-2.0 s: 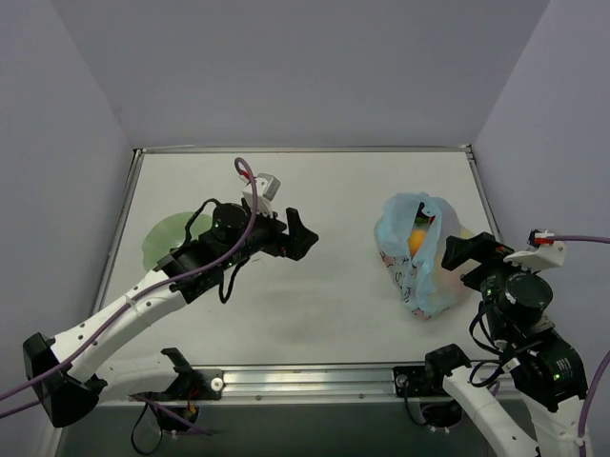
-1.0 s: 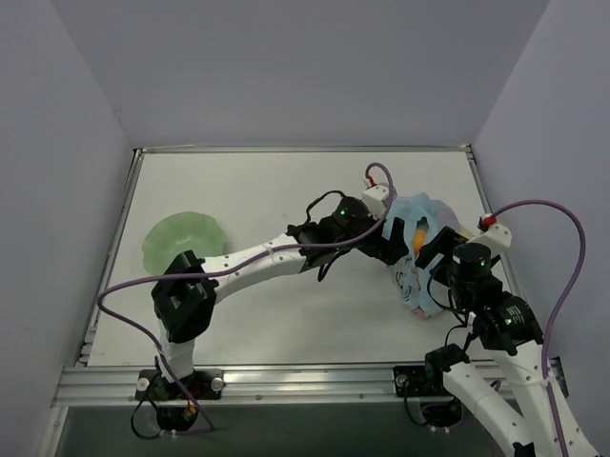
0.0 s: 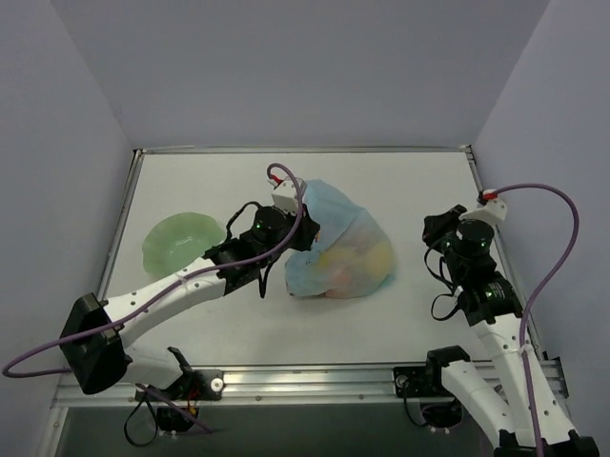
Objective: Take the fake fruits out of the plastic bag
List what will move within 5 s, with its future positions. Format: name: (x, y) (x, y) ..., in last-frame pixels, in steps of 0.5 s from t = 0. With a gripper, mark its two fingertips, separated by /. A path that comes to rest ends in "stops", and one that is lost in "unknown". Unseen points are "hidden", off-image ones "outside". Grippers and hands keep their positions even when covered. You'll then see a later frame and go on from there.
peach: (327, 240) (329, 236) (328, 234) (332, 240) (338, 254) (339, 253) (338, 248) (338, 246) stops
yellow banana bunch: (338, 259) (338, 254) hidden hidden hidden (356, 265) (355, 271) (354, 275) (352, 276) (353, 277) hidden
orange: (341, 278) hidden hidden hidden hidden hidden (373, 277) (374, 278) hidden (370, 272) (369, 275)
rounded yellow fruit: (379, 258) (383, 254) (383, 258) hidden (393, 246) (389, 244) hidden (394, 243) (394, 244) hidden hidden
robot's left gripper: (323, 223)/(323, 223) (324, 220)/(324, 220) (311, 207)/(311, 207) (293, 220)/(293, 220) (288, 256)/(288, 256) (290, 254)/(290, 254) (290, 250)/(290, 250) (290, 251)/(290, 251) (286, 249)/(286, 249) (269, 228)/(280, 230) (280, 254)/(290, 259)
robot's right gripper: (425, 218)/(425, 218) (302, 279)/(326, 270) (298, 266)/(305, 265) (398, 249)/(398, 249) (393, 278)/(393, 278) (360, 268)/(386, 277) (324, 246)/(350, 242) (340, 242)/(341, 241) (367, 234)/(367, 234) (373, 213)/(373, 213) (359, 211)/(359, 211)

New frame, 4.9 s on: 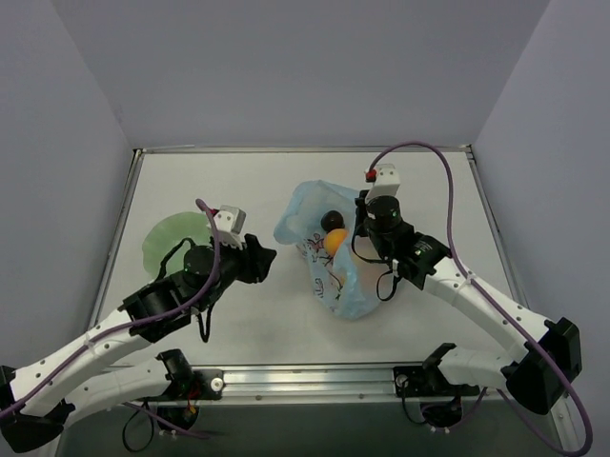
light blue plastic bag: (340, 248) (340, 250) (340, 249) (340, 250) (340, 250) (338, 252) (324, 257) (301, 263) (296, 272) (281, 267) (278, 268)
peach: (337, 243) (338, 242) (338, 247) hidden hidden hidden (321, 228) (326, 225) (307, 204) (163, 190) (173, 244)
yellow banana bunch: hidden hidden (348, 271) hidden hidden hidden (336, 280) (312, 276) (317, 276) (305, 288) (301, 291)
orange: (369, 274) (372, 276) (374, 276) (372, 277) (372, 278) (366, 280) (349, 284) (325, 288) (323, 289) (324, 290) (321, 295)
dark round fruit: (333, 222) (333, 222) hidden hidden hidden hidden hidden hidden (285, 237) (284, 241) hidden
robot's left gripper: (267, 246)/(280, 251) (329, 239)/(334, 241) (334, 225)/(353, 231) (332, 233)/(359, 243) (331, 238)/(350, 245) (322, 229)/(343, 237) (301, 233)/(319, 245) (322, 230)/(337, 236) (310, 196)/(323, 207) (159, 197)/(182, 183) (163, 249)/(180, 231)
robot's right gripper: (359, 209)/(359, 209) (365, 220)/(365, 220) (369, 221)/(369, 221) (370, 221)/(370, 221) (368, 223)/(368, 223) (368, 226)/(368, 226) (367, 223)/(367, 223) (376, 228)/(376, 228) (344, 238)/(365, 236) (291, 264)/(318, 255) (294, 282)/(323, 270)

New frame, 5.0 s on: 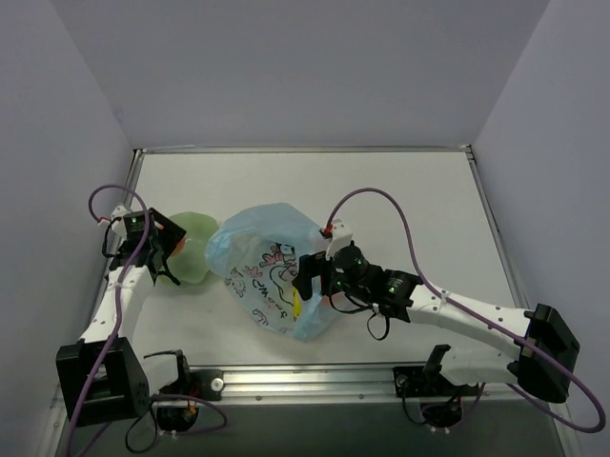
light blue plastic bag: (278, 268) (276, 268) (288, 264) (294, 264) (297, 264) (306, 268) (310, 268) (314, 259) (314, 250) stops
peach: (173, 244) (191, 245) (180, 253) hidden (188, 249) stops
yellow banana bunch: (301, 291) (301, 290) (310, 279) (311, 279) (312, 278) (310, 284) (311, 282) (315, 269) (306, 258) (287, 265) (281, 253)
red apple: hidden (318, 240) (318, 248) (318, 253) (318, 255) (325, 235) (331, 234) hidden hidden hidden (315, 256)
orange: (321, 295) hidden (323, 283) (325, 284) (324, 283) (324, 290) (329, 287) (334, 277) (328, 271) (324, 276) (319, 279)
rounded yellow fruit: hidden hidden hidden (348, 248) (350, 248) (352, 253) (358, 255) (349, 248) (333, 241) (318, 246) hidden
robot's left gripper: (163, 249)/(180, 231) (172, 230)/(184, 217) (206, 245)/(207, 245) (248, 254)/(248, 254) (321, 288)/(322, 289) (294, 279)/(313, 288) (304, 280)/(325, 290) (325, 261)/(334, 266) (316, 250)/(325, 254) (289, 263)/(299, 269) (275, 240)/(286, 246)
robot's right gripper: (294, 282)/(323, 271) (324, 278)/(324, 278) (355, 255)/(355, 255) (364, 262)/(364, 262) (366, 262)/(366, 262) (354, 291)/(354, 291) (356, 302)/(356, 302) (363, 282)/(363, 282) (363, 271)/(363, 271) (367, 265)/(367, 265) (348, 282)/(348, 282)

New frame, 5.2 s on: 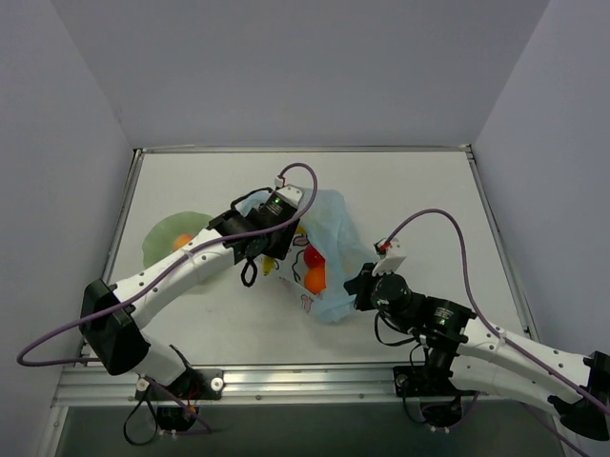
light blue plastic bag: (311, 253) (314, 249) (315, 248) (312, 248) (314, 248) (315, 248) (317, 251) (323, 253) (329, 252) (327, 250) (322, 248)
yellow banana bunch: (280, 248) (272, 249) (228, 236) (172, 217) (169, 238) (174, 249) stops
red apple: (315, 256) (317, 255) (319, 255) (319, 255) (319, 254) (319, 255) (320, 256) (322, 257) hidden hidden (291, 247)
robot's left gripper: (275, 241)/(286, 247) (274, 250)/(284, 257) (208, 227)/(221, 227) (149, 234)/(160, 229) (149, 248)/(163, 242) (162, 232)/(181, 226) (300, 253)/(308, 257) (311, 249)/(337, 265) (312, 246)/(338, 261) (315, 248)/(334, 260) (288, 246)/(306, 257)
robot's right gripper: (346, 284)/(346, 284) (370, 260)/(370, 260) (370, 267)/(370, 267) (372, 267)/(372, 267) (375, 268)/(375, 268) (374, 269)/(374, 269) (373, 276)/(373, 276) (374, 281)/(374, 281) (372, 280)/(372, 280) (369, 279)/(369, 279) (369, 271)/(369, 271)

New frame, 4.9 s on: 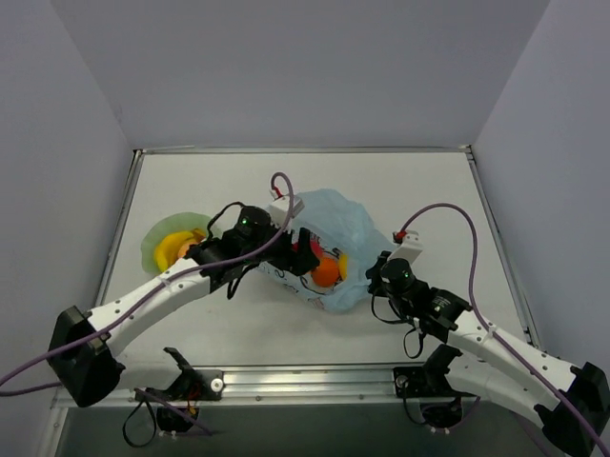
light blue plastic bag: (324, 248) (312, 248) (314, 248) (313, 248) (312, 248) (314, 249) (320, 251) (326, 251) (326, 250) (329, 249) (320, 248)
red apple: (307, 251) (190, 220) (176, 225) (181, 221) (182, 219) hidden (182, 218) stops
orange: (325, 272) (325, 264) (325, 265) (325, 264) (325, 263) (326, 264) (327, 266) (326, 267) (322, 264) (310, 244) (198, 235)
robot's left gripper: (301, 246)/(319, 258) (185, 226)/(209, 218) (165, 226)/(186, 213) (168, 226)/(193, 212) (167, 217)/(194, 202) (248, 253)/(260, 255) (317, 261)/(331, 272) (321, 244)/(344, 263) (324, 248)/(338, 259) (308, 225)/(324, 236) (176, 220)/(198, 215)

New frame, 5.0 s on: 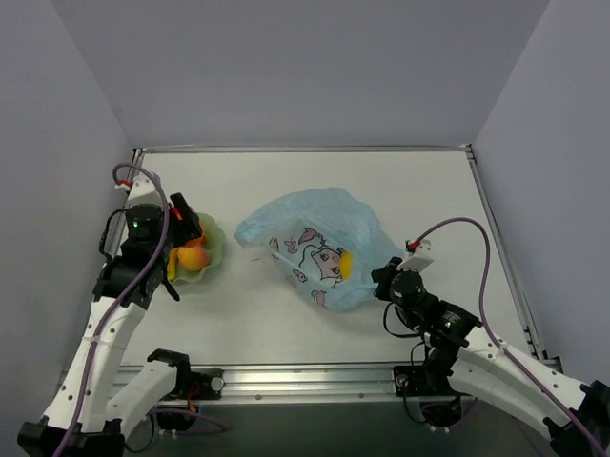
light blue plastic bag: (319, 248) (322, 248) (320, 248) (320, 248) (321, 246) (324, 252) (332, 254) (343, 251) (354, 245) (351, 245) (342, 232)
orange: (191, 234) (157, 234) (156, 230) stops
rounded yellow fruit: (347, 265) (349, 265) (348, 267) (348, 265) (348, 265) (347, 273) (350, 271) (353, 267) (356, 259) (356, 260) (356, 252)
robot's left gripper: (176, 220)/(198, 215) (142, 232)/(159, 221) (141, 225)/(158, 214) (139, 228)/(167, 212) (153, 214)/(181, 200) (301, 255)/(321, 263) (336, 260)/(357, 274) (339, 230)/(366, 243) (348, 220)/(373, 233) (349, 219)/(364, 228) (334, 221)/(351, 229)
robot's right gripper: (374, 273)/(374, 273) (374, 273)/(374, 273) (371, 274)/(371, 274) (370, 272)/(370, 272) (370, 269)/(370, 269) (370, 283)/(370, 283) (375, 295)/(375, 295) (377, 285)/(377, 285) (368, 283)/(368, 283) (365, 287)/(365, 287) (368, 274)/(368, 274)

